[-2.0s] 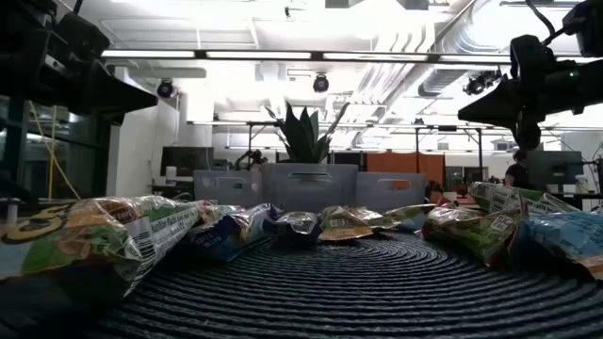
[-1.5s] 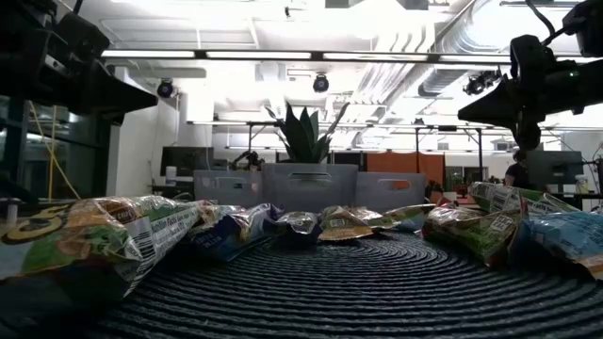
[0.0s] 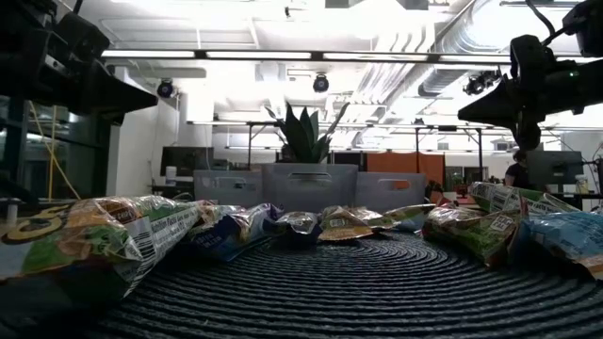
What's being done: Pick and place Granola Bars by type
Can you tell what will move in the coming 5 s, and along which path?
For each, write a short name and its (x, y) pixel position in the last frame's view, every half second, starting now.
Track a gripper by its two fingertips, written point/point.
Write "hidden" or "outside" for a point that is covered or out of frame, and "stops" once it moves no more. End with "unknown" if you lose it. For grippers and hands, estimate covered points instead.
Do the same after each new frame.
right gripper: (459, 113)/(459, 117) (459, 113)/(459, 117) (458, 104)/(458, 108) (457, 93)/(457, 97) (458, 69)/(458, 73) (456, 35)/(457, 39) (450, 20)/(451, 23) (443, 26)/(445, 28) (425, 59)/(427, 61) (407, 92)/(410, 94) (410, 108)/(414, 110)

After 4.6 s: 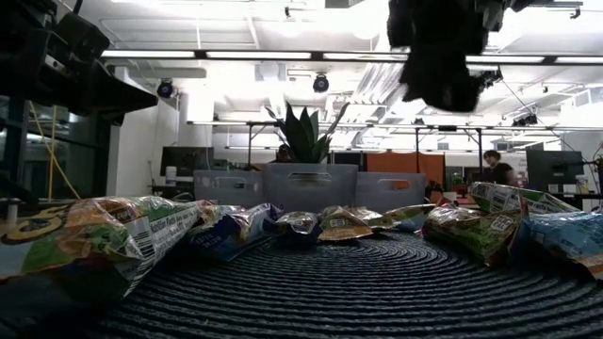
red and grey-blue granola bar: (424, 218) (424, 218) (424, 218) (424, 218) (424, 218) (424, 218) (424, 218) (424, 218) (422, 208) (418, 182) (414, 155)
right gripper: (403, 99)/(406, 101) (411, 111)/(416, 112) (420, 122)/(427, 124) (421, 160)/(429, 161) (402, 173)/(423, 178) (401, 198)/(426, 200) (406, 220)/(430, 217) (407, 228)/(425, 226) (409, 220)/(419, 217) (401, 192)/(412, 188) (394, 164)/(405, 160)

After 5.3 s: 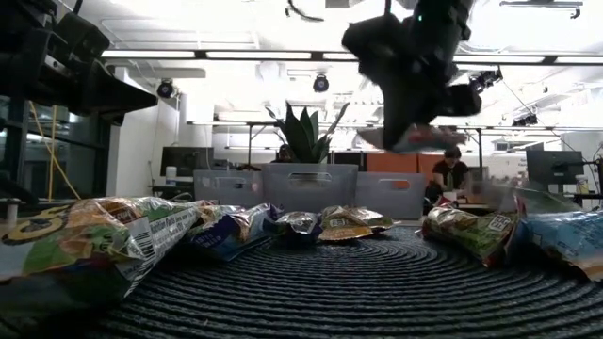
red and grey-blue granola bar: (412, 139) (404, 77) (396, 15) (409, 28) (412, 85) (410, 129) (398, 150) (390, 160) (388, 164) (387, 178) (386, 198)
right gripper: (389, 148)/(401, 143) (385, 81)/(397, 80) (382, 13)/(393, 17) (398, 28)/(407, 28) (401, 86)/(409, 85) (397, 132)/(406, 131) (386, 154)/(394, 151) (378, 162)/(387, 159) (372, 165)/(383, 162) (376, 179)/(386, 178) (379, 183)/(388, 187)

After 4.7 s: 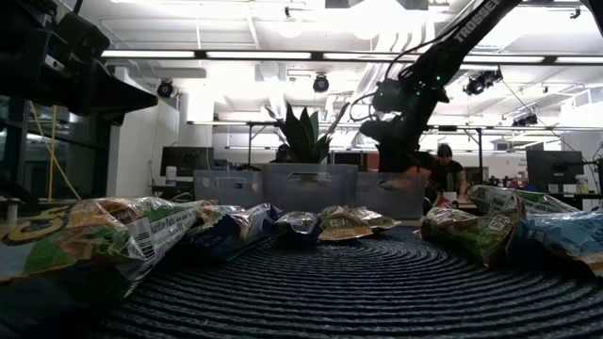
red and grey-blue granola bar: (387, 186) (384, 206) stops
right gripper: (380, 186)/(388, 187) (378, 181)/(388, 187) (382, 149)/(392, 157) (401, 102)/(411, 115) (421, 59)/(431, 75) (440, 37)/(454, 57) (440, 67)/(460, 91) (425, 139)/(454, 157) (421, 164)/(464, 181) (417, 175)/(463, 192) (411, 192)/(460, 205)

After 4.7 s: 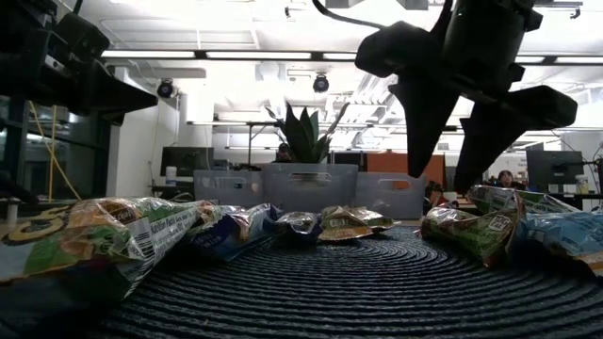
green, red and blue granola bar: (474, 234) (474, 234) (474, 233) (473, 230) (473, 226) (465, 210) (445, 150) (419, 56) (418, 15) (432, 32) (413, 90)
right gripper: (415, 177)/(460, 193) (409, 203)/(460, 213) (405, 224)/(460, 230) (412, 230)/(456, 234) (419, 235)/(452, 237) (417, 231)/(441, 231) (400, 192)/(422, 190) (383, 102)/(404, 99) (395, 38)/(412, 37) (413, 44)/(426, 47) (400, 91)/(411, 92)

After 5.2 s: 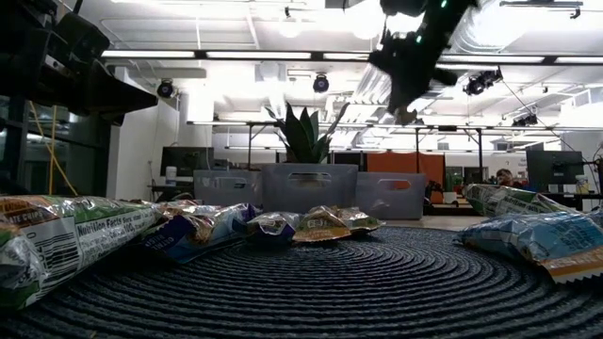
green, red and blue granola bar: (404, 114) (394, 153) (391, 172) (395, 195) (401, 207) stops
right gripper: (390, 113)/(401, 115) (381, 153)/(391, 153) (382, 173)/(392, 174) (381, 181)/(395, 182) (381, 176)/(396, 177) (396, 137)/(410, 145) (420, 77)/(433, 97) (445, 18)/(455, 50) (464, 70)/(488, 94) (484, 123)/(520, 138) (497, 166)/(541, 173)

